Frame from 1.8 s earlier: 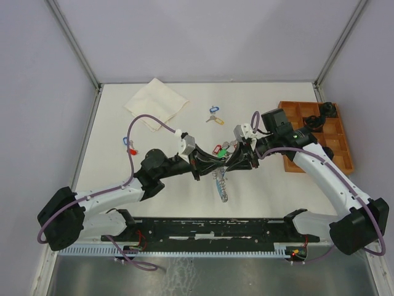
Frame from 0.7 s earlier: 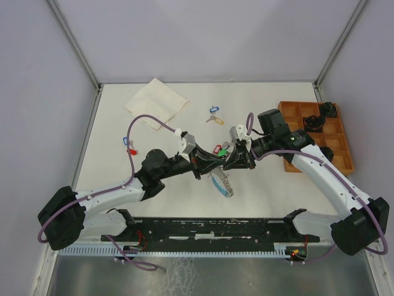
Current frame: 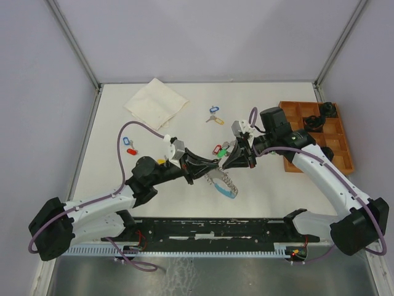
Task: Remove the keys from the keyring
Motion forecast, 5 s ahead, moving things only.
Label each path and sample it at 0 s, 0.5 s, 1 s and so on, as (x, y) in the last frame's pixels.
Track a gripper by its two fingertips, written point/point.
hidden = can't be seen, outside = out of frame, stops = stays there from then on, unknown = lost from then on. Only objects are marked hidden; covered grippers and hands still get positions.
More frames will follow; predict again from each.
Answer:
large keyring with blue handle: (222, 183) (219, 183) (218, 185) (217, 184) (215, 182) (217, 178) (220, 174) (219, 166) (213, 168) (211, 166) (214, 164)
robot's left gripper: (218, 163)/(218, 163) (216, 165)/(216, 165) (214, 166)/(214, 166) (214, 167)/(214, 167) (214, 165)/(214, 165) (215, 159)/(215, 159) (217, 154)/(217, 154) (216, 149)/(216, 149) stops
robot's right gripper: (223, 166)/(223, 166) (220, 166)/(220, 166) (220, 163)/(220, 163) (220, 163)/(220, 163) (224, 174)/(221, 168) (224, 171)/(222, 162) (223, 167)/(222, 156) (222, 164)/(223, 153) (225, 154)/(227, 149) (224, 157)/(226, 149) (222, 162)/(222, 151)

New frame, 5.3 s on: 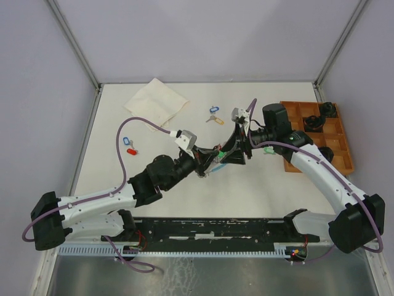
large keyring with blue handle: (216, 163) (222, 162) (223, 167) (223, 173) (224, 173) (226, 171) (225, 176) (224, 181) stops
robot's left gripper: (218, 151)/(218, 151) (218, 150)/(218, 150) (221, 150)/(221, 150) (222, 150)/(222, 150) (222, 150)/(222, 150) (223, 153)/(223, 153) (221, 159)/(221, 159) (224, 163)/(224, 163) (224, 163)/(224, 163) (222, 163)/(224, 168) (224, 167)/(224, 167)
robot's right gripper: (221, 160)/(221, 150) (219, 157)/(220, 147) (218, 157)/(217, 148) (217, 157)/(216, 151) (217, 157)/(217, 157) (219, 161)/(218, 158) (225, 164)/(222, 154) (221, 161)/(220, 157) (220, 159)/(220, 159) stops

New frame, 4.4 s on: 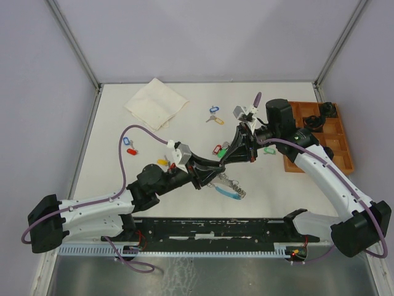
robot's left gripper: (222, 163)/(224, 167) (224, 167)/(224, 167) (223, 165)/(223, 165) (223, 164)/(223, 164) (221, 163)/(223, 167) (203, 168)/(208, 179) (211, 169)/(214, 179) (216, 167)/(218, 174) (217, 165)/(219, 173) (223, 171)/(224, 180) (225, 174)/(225, 181)
robot's right gripper: (221, 161)/(221, 161) (221, 160)/(221, 160) (222, 164)/(220, 157) (219, 163)/(218, 158) (219, 161)/(219, 161) (223, 169)/(223, 169) (223, 174)/(223, 174) (221, 174)/(221, 174) (220, 176)/(220, 176) stops

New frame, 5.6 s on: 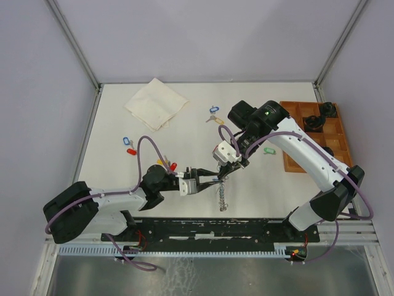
robot's left gripper: (223, 175)/(223, 180) (220, 174)/(221, 180) (221, 178)/(221, 181) (223, 178)/(223, 181) (224, 180)/(224, 182) (224, 180)/(224, 180) (222, 177)/(222, 177) (219, 175)/(219, 175) (217, 179)/(217, 179) (212, 172)/(214, 183) (214, 171)/(217, 180)
robot's right gripper: (219, 178)/(219, 178) (219, 179)/(219, 179) (219, 179)/(219, 179) (219, 179)/(219, 179) (219, 180)/(219, 180) (221, 180)/(221, 180) (223, 185)/(223, 185) (227, 188)/(227, 188) (226, 182)/(226, 182) (223, 174)/(223, 174) (222, 170)/(222, 170)

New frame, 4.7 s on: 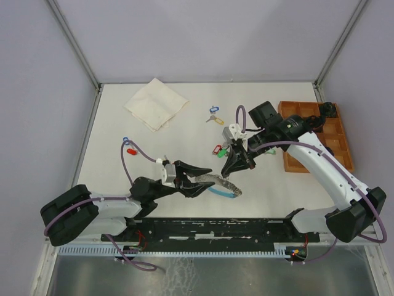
large keyring with blue handle: (219, 185) (229, 192) (226, 193) (222, 193) (223, 190) (224, 188) (223, 185) (222, 184) (225, 182) stops
robot's left gripper: (212, 170)/(215, 182) (217, 172)/(219, 179) (220, 173)/(221, 176) (220, 174)/(221, 178) (222, 175)/(224, 180) (223, 175)/(225, 180) (223, 173)/(225, 178) (223, 173)/(225, 178) (219, 171)/(222, 177) stops
robot's right gripper: (222, 172)/(222, 172) (222, 170)/(222, 170) (221, 169)/(221, 169) (221, 170)/(221, 170) (221, 169)/(221, 169) (221, 169)/(221, 169) (221, 168)/(221, 168) (221, 168)/(221, 168) (220, 167)/(220, 167) (219, 164)/(219, 164) (219, 164)/(219, 164)

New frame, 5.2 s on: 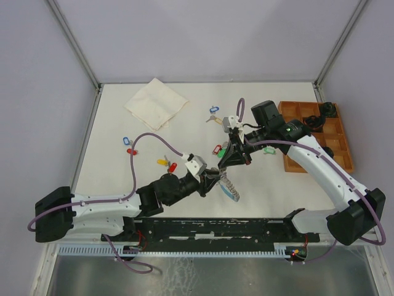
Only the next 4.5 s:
large keyring with blue handle: (227, 185) (227, 186) (223, 180) (222, 181) (225, 181) (227, 179) (223, 176) (222, 174) (222, 174) (226, 177)
robot's left gripper: (220, 172)/(222, 175) (220, 171)/(223, 174) (218, 170)/(222, 174) (219, 171)/(223, 176) (218, 173)/(222, 178) (220, 170)/(224, 175) (218, 168)/(223, 173) (218, 166)/(223, 170) (216, 165)/(220, 169) (213, 166)/(217, 169)
robot's right gripper: (219, 164)/(219, 164) (219, 164)/(219, 164) (219, 163)/(219, 163) (219, 163)/(219, 163) (219, 163)/(219, 163) (219, 162)/(219, 162) (218, 160)/(218, 160) (217, 159)/(217, 159) (217, 156)/(217, 156) (217, 156)/(217, 156)

